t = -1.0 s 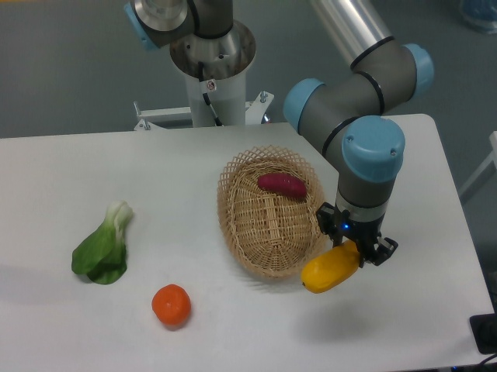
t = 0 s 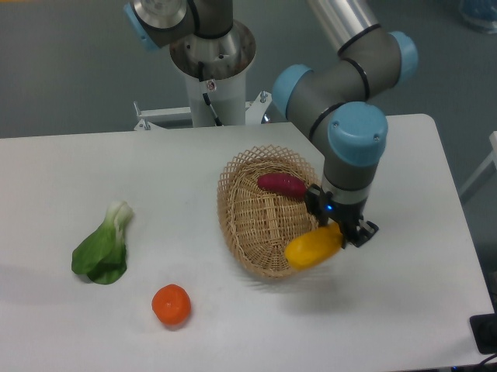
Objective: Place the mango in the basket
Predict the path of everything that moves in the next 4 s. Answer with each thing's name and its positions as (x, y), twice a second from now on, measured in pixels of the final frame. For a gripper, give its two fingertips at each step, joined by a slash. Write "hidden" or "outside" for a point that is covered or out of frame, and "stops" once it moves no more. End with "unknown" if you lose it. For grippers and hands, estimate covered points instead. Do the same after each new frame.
yellow mango: (314, 246) (292, 225) (279, 213) (277, 213) stops
gripper: (344, 244)/(327, 232) (315, 212)/(303, 198) (302, 214)/(290, 200) (289, 221)/(272, 203) (302, 227)/(274, 199) (334, 240)/(301, 211) (357, 247)/(321, 218) (375, 248)/(338, 219) (378, 248)/(341, 219)

